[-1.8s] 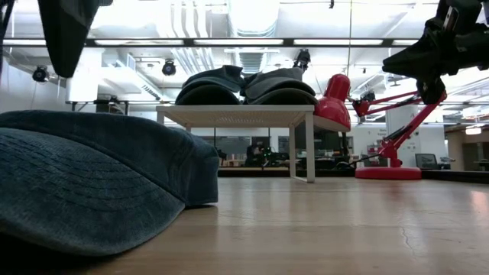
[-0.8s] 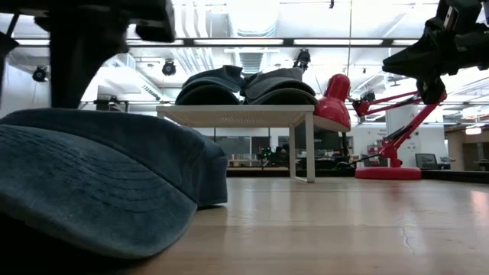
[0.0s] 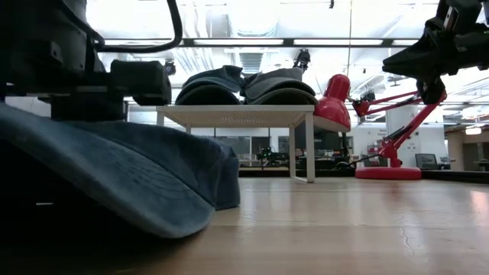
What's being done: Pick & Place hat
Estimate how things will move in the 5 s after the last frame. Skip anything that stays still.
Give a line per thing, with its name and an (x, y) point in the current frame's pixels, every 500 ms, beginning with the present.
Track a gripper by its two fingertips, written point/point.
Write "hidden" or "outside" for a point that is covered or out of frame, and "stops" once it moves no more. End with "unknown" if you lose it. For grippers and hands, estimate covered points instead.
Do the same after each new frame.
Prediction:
blue denim cap: (105, 171) (109, 176) (145, 44) (166, 26) (187, 9) (198, 8) (206, 21) (216, 35) (217, 54) (217, 64) (214, 68)
robot's left gripper: outside/(62, 203) (47, 199)/(49, 199) (155, 44)/(155, 44) outside outside outside (190, 12)/(190, 12) (194, 23)/(194, 23) (193, 40)/(193, 40) (195, 54)/(195, 53) (192, 54)/(196, 49)

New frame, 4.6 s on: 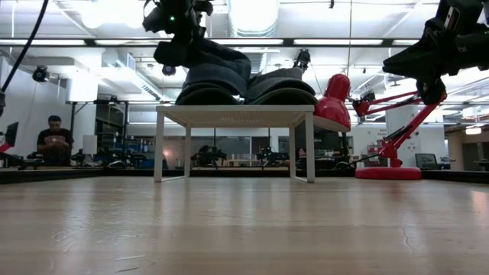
blue denim cap: (217, 65) (214, 68) (212, 72) stops
robot's left gripper: (196, 55)/(196, 54) (190, 52)/(194, 45) (183, 40)/(189, 32) (179, 43)/(186, 35) (188, 40)/(195, 34) (199, 41)/(208, 36) (198, 69)/(207, 67) (198, 56)/(206, 54) (199, 30)/(207, 26) outside outside

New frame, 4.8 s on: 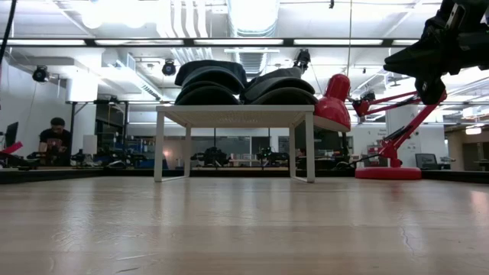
robot's left gripper: outside outside outside (132, 26)/(124, 11) (113, 37)/(103, 24) (109, 53)/(99, 42) (111, 57)/(100, 47) stops
robot's right gripper: (385, 63)/(384, 67) (385, 61)/(384, 66) (385, 62)/(384, 66) (385, 61)/(384, 66) (390, 45)/(389, 49) (384, 45)/(382, 49) (382, 55)/(380, 59) stops

